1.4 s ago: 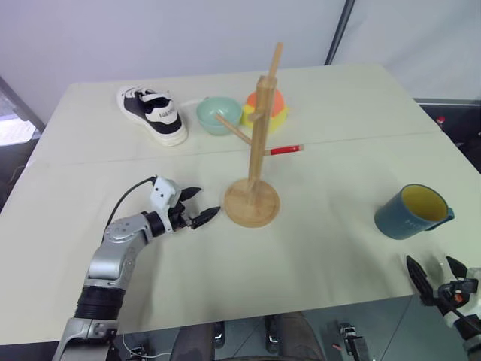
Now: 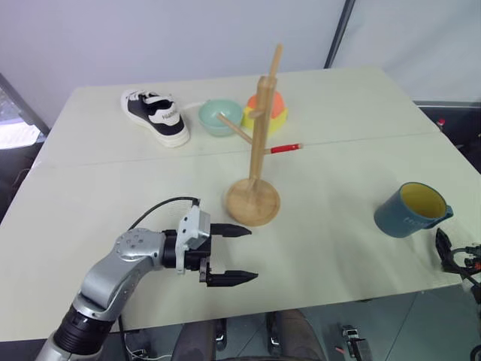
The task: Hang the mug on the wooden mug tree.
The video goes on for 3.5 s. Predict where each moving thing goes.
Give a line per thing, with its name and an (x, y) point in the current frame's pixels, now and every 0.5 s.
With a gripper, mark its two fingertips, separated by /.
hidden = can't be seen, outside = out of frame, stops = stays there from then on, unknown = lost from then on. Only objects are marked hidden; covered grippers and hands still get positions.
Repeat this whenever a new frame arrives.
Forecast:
blue mug with yellow interior: (411, 211) (408, 210) (405, 210) (396, 211) (332, 194) (310, 182) (300, 178) (291, 176)
left gripper: (252, 232)/(259, 275) (251, 234)/(258, 276) (250, 234)/(258, 275) (249, 233)/(258, 273) (230, 205)/(241, 240) (225, 191)/(239, 226) (216, 186)/(233, 218) (203, 180)/(224, 207)
right gripper: (438, 228)/(479, 228) (431, 221)/(462, 220) (425, 216)/(442, 214) (416, 210)/(422, 206) (337, 167)/(341, 162) (308, 150)/(311, 145) (305, 147)/(311, 134) (309, 146)/(320, 119)

